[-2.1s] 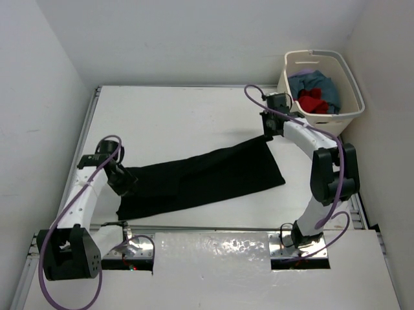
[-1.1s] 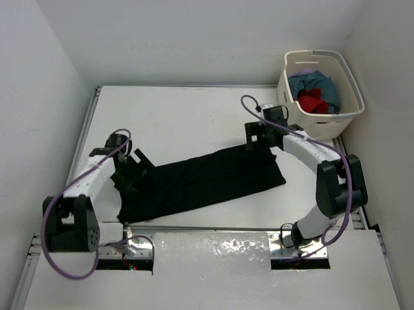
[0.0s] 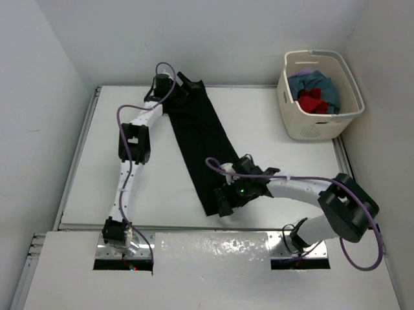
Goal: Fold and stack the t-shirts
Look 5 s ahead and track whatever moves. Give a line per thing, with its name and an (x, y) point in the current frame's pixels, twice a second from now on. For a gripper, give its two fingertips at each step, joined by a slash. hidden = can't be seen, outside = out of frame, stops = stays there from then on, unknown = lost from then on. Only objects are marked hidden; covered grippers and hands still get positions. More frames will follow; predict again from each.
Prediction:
black t-shirt: (204, 149) (206, 148) (206, 148) (206, 148) (206, 148) (206, 148) (205, 146) (204, 135) (202, 124) (202, 120) (202, 119)
robot's left gripper: (190, 100)/(200, 88) (202, 92)/(210, 81) (198, 65)/(210, 53) (172, 114)/(190, 104) (173, 211)/(191, 201) (187, 209)/(191, 207) (188, 208)/(189, 208) (189, 170)/(190, 170) (190, 130)/(191, 129) (187, 118)/(187, 118) (185, 120)/(185, 119)
robot's right gripper: (220, 215)/(234, 205) (201, 221)/(211, 207) (189, 189)/(201, 171) (229, 185)/(248, 176) (229, 207)/(247, 202) (229, 205)/(242, 202) (234, 206)/(235, 206) (227, 170)/(228, 170) (226, 131)/(227, 131) (220, 120)/(221, 119) (218, 117)/(218, 117)

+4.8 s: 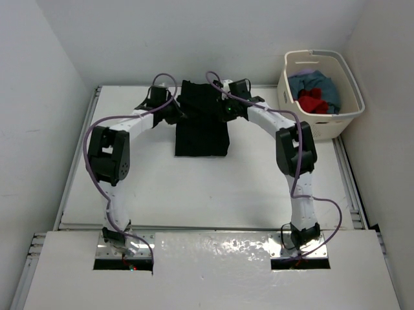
black t-shirt: (202, 119) (202, 119) (201, 119) (202, 119) (203, 119) (204, 119) (205, 118) (205, 118) (206, 119) (207, 120) (213, 139)
robot's left gripper: (186, 118)/(187, 117) (186, 119)/(186, 118) (178, 119)/(194, 111) (169, 128)/(187, 120) (166, 149)/(184, 141) (168, 150)/(186, 142) (179, 159)/(194, 154) (186, 156)/(190, 155) (189, 155)/(190, 155) (189, 155)/(190, 154) (189, 169)/(190, 169)
robot's right gripper: (220, 119)/(220, 119) (218, 118)/(219, 118) (213, 115)/(226, 113) (210, 123)/(228, 120) (201, 143)/(216, 142) (206, 140)/(221, 140) (219, 142)/(235, 140) (222, 151)/(236, 151) (227, 146)/(238, 147) (232, 148)/(232, 148) (242, 169)/(242, 169)

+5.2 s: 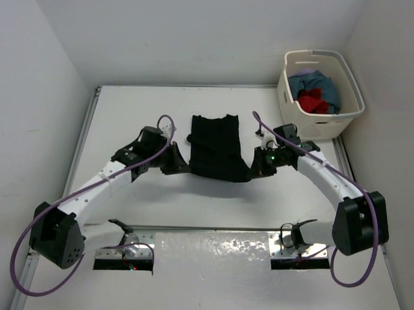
black t-shirt: (217, 149) (216, 143) (215, 137) (215, 132) (214, 131) (214, 129) (214, 128) (216, 126) stops
robot's left gripper: (189, 170)/(190, 169) (188, 140)/(189, 139) (189, 116)/(190, 116) (192, 111)/(193, 110) (193, 108)/(200, 105) (189, 102)/(206, 96) (198, 113)/(214, 108) (199, 112)/(213, 107) (198, 97)/(213, 93) (207, 120)/(222, 116) (205, 133)/(218, 128)
robot's right gripper: (247, 177)/(248, 177) (244, 145)/(244, 145) (241, 123)/(242, 123) (237, 117)/(237, 117) (231, 111)/(242, 113) (224, 102)/(239, 104) (212, 110)/(225, 114) (216, 103)/(228, 109) (220, 97)/(233, 102) (215, 119)/(227, 121) (217, 133)/(230, 137)

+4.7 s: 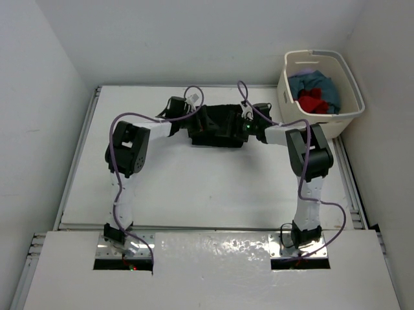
black t-shirt: (217, 126) (217, 125) (217, 125) (217, 125) (194, 121) (152, 111) (134, 105) (128, 104) stops
robot's left gripper: (205, 134)/(219, 129) (202, 131)/(216, 126) (188, 122)/(205, 118) (197, 127)/(200, 126) (184, 122)/(185, 122) (129, 104)/(130, 104) (116, 101)/(117, 101) (93, 97)/(114, 99) (81, 74)/(105, 71) (140, 110)/(162, 105) (131, 106)/(154, 100)
robot's right gripper: (217, 133)/(229, 138) (219, 130)/(232, 134) (229, 123)/(245, 123) (234, 130)/(251, 130) (244, 141)/(262, 140) (247, 135)/(266, 134) (247, 136)/(267, 136) (247, 137)/(266, 138) (251, 129)/(272, 129) (275, 80)/(300, 83) (303, 69)/(324, 76)

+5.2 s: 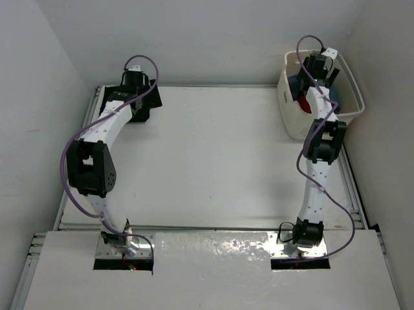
teal t-shirt: (316, 89) (314, 89) (305, 63) (242, 77) (197, 122) (199, 157) (202, 167) (205, 166) (211, 162) (218, 149) (199, 121)
robot's left gripper: (135, 108)/(158, 103) (142, 110)/(163, 105) (145, 107)/(166, 102) (139, 109)/(161, 103) (134, 143)/(153, 130) (131, 176)/(148, 160) (164, 196)/(184, 191) (174, 195)/(185, 193) (182, 181)/(183, 181) (176, 132)/(178, 132) (113, 77)/(115, 76)
robot's right gripper: (307, 76)/(326, 84) (320, 79)/(320, 79) (317, 25)/(318, 26) (237, 21)/(237, 20) (243, 121)/(248, 119) (231, 165)/(251, 154) (234, 173)/(255, 163) (227, 168)/(247, 158) (233, 151)/(238, 149) (266, 115)/(267, 115) (343, 62)/(344, 62)

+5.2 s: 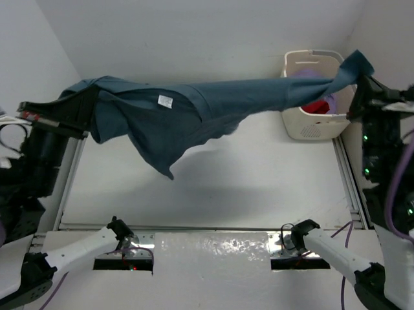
teal t-shirt: (193, 111) (205, 132) (190, 162) (184, 161) (185, 157) (201, 149) (214, 143) (225, 138) stops
robot's left gripper: (106, 81)/(107, 81) (125, 38)/(127, 37) (175, 99)/(195, 95) (157, 124)/(179, 117) (152, 169)/(172, 160) (182, 133)/(201, 128) (201, 119)/(220, 117) (156, 128)/(179, 121) (150, 167)/(168, 158) (157, 168)/(166, 163) (161, 165)/(162, 164)
robot's right gripper: (364, 72)/(365, 72) (352, 57)/(353, 58) (266, 114)/(289, 111) (222, 125)/(241, 117) (216, 140)/(233, 133) (248, 164)/(268, 163) (244, 171)/(264, 169) (252, 158)/(274, 157) (278, 179)/(302, 185) (284, 186)/(309, 192) (284, 194)/(308, 202)

